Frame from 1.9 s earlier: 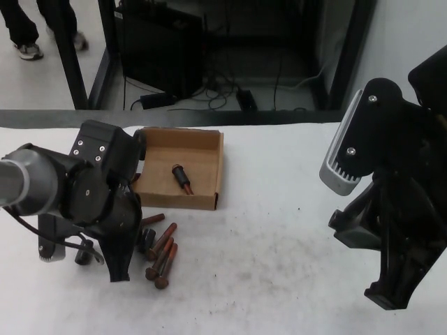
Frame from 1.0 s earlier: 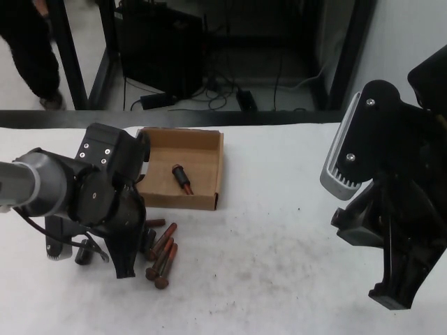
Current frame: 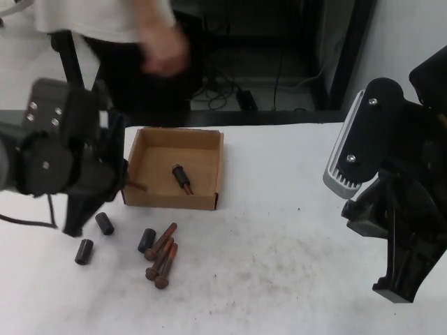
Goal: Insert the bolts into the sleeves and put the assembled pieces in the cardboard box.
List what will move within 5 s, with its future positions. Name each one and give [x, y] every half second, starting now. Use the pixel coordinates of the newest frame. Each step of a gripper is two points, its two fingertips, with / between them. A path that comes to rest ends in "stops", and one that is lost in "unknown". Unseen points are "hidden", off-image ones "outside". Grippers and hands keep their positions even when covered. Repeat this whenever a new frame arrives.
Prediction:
rusty bolt: [126, 181] [131, 125] [136, 69] [142, 60] [148, 67] [148, 81] [149, 82] [153, 84] [154, 89] [156, 111] hidden
black sleeve: [351, 212] [286, 199] [221, 186] [192, 158] [180, 139] [177, 135] [174, 134] [172, 128] [172, 126] [169, 135] [171, 132]
left gripper: [122, 185]/[124, 175] [130, 126]/[129, 117] [139, 68]/[134, 60] [147, 58]/[141, 51] [155, 65]/[149, 58] [156, 75]/[150, 68] [157, 75]/[151, 69] [163, 78]/[157, 71] [163, 83]/[157, 76] [164, 105]/[158, 98] [173, 104]/[154, 99]
right gripper: [350, 228]/[351, 207] [281, 212]/[287, 194] [213, 196]/[224, 180] [182, 166]/[195, 153] [169, 146]/[184, 135] [166, 141]/[181, 131] [163, 142]/[178, 130] [160, 134]/[175, 124] [159, 132]/[175, 122] [155, 142]/[172, 131] [159, 138]/[175, 127]

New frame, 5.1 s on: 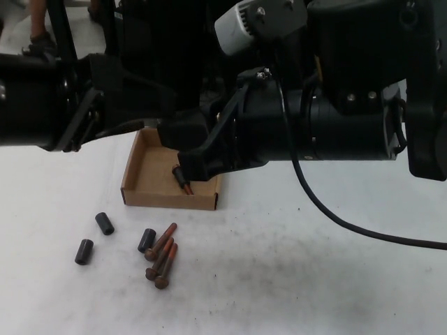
rusty bolt: hidden [180, 144] [175, 130] [176, 163] [163, 182] [155, 186] [161, 184] stops
black sleeve: [172, 131] [173, 132] [172, 124] [172, 156] [159, 178] [153, 184] [159, 182] stops
left gripper: [175, 103]/[154, 100] [161, 73]/[136, 77] [15, 115]/[0, 108] outside outside outside [24, 169]/[12, 169] [73, 212]/[59, 207] [73, 202]/[59, 200] [72, 192]/[59, 192] [71, 156]/[57, 161]
right gripper: [160, 137]/[175, 126] [162, 140]/[177, 128] [156, 128]/[176, 120] [165, 161]/[178, 151] [169, 176]/[187, 164] [185, 171]/[205, 155] [248, 179]/[261, 162] [339, 245]/[352, 226] [288, 242]/[297, 221] [236, 240]/[242, 216] [206, 248]/[196, 223]

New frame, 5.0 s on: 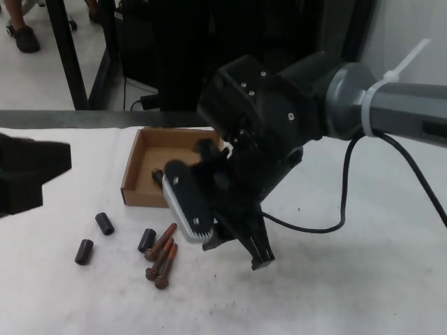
left gripper: [71, 156]/[57, 161] [64, 140]/[52, 144] [64, 140]/[52, 144] [64, 140]/[52, 144] [64, 140]/[52, 144] [64, 140]/[52, 144] [57, 137]/[45, 142] [48, 134]/[37, 139] [47, 134]/[36, 139] [57, 148]/[43, 151] [81, 184]/[61, 180]
right gripper: [206, 248]/[196, 223] [191, 247]/[175, 229] [186, 264]/[168, 247] [186, 264]/[169, 250] [183, 264]/[166, 250] [180, 265]/[164, 251] [179, 266]/[162, 252] [177, 266]/[162, 255] [176, 265]/[165, 257] [182, 252]/[176, 244] [199, 222]/[201, 209]

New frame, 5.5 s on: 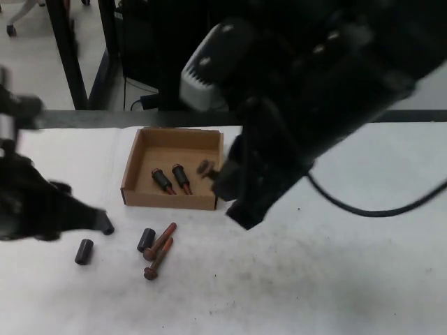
rusty bolt: [223, 183] [248, 184] [273, 185] [288, 186] [288, 186] [288, 186] [290, 189] [295, 196] [237, 170] [182, 102] [170, 89]
black sleeve: [85, 252] hidden hidden hidden hidden hidden hidden hidden [108, 214] [114, 214] [119, 165]
left gripper: [105, 219]/[78, 209] [104, 230]/[77, 223] [104, 242]/[75, 236] [103, 249]/[74, 244] [100, 251]/[74, 246] [95, 254]/[76, 249] [91, 251]/[77, 247] [89, 244]/[75, 240] [119, 225]/[104, 218] [129, 228]/[115, 221] [134, 178]/[121, 173]
right gripper: [215, 192]/[226, 175] [239, 192]/[250, 176] [262, 193]/[275, 176] [276, 193]/[289, 177] [276, 193]/[289, 177] [276, 194]/[289, 177] [278, 197]/[291, 180] [283, 204]/[296, 187] [223, 170]/[239, 159] [170, 96]/[184, 94] [158, 80]/[174, 80]

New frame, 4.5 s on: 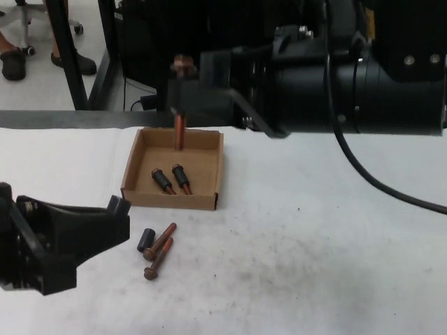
rusty bolt: [182, 102] [170, 89] [158, 88] [156, 89] [153, 89] [151, 94] [147, 103] [141, 112] [138, 122] [135, 133] [132, 163]
black sleeve: [114, 214] [119, 165] [122, 167] [128, 171] [133, 174] [136, 174] [136, 168] [135, 164] [131, 155] [131, 150] [135, 147]
left gripper: [129, 228]/[115, 221] [134, 178]/[121, 173] [138, 180]/[125, 175] [143, 184]/[130, 179] [148, 188]/[136, 182] [152, 187]/[139, 181] [151, 180]/[139, 175] [150, 177]/[138, 171] [147, 167]/[135, 162] [147, 163]/[134, 158] [150, 160]/[137, 154]
right gripper: [170, 96]/[184, 94] [158, 80]/[174, 80] [146, 77]/[162, 79] [143, 78]/[160, 80] [141, 80]/[157, 81] [138, 84]/[155, 85] [135, 92]/[152, 93] [129, 100]/[146, 102] [125, 110]/[142, 111] [112, 114]/[142, 116] [125, 135]/[162, 134]

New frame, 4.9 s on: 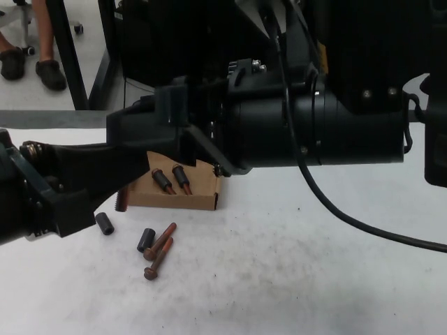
rusty bolt: [163, 182] [163, 182] [163, 182] [162, 183] [157, 186] stops
black sleeve: [162, 181] [162, 181] [162, 181] [161, 181] [155, 185] stops
rusty bolt: [129, 163] [142, 162] [155, 152] [161, 138] [175, 159] [178, 164] stops
black sleeve: [132, 147] [146, 147] [158, 140] [162, 130] [175, 154] [177, 159] stops
left gripper: [148, 159]/[135, 154] [158, 162]/[144, 155] [168, 152]/[152, 146] [169, 135]/[157, 129] [170, 149]/[174, 134] [155, 136]/[170, 115] [112, 138]/[103, 130] [52, 167]/[39, 167] [40, 174]/[28, 176] stops
right gripper: [108, 131]/[147, 130] [196, 154]/[222, 150] [286, 184]/[302, 175] [321, 186]/[334, 180] [321, 186]/[334, 180] [321, 186]/[334, 180] [321, 188]/[334, 181] [316, 191]/[329, 181] [262, 205]/[270, 191] [198, 223]/[199, 202] [182, 256]/[169, 235]

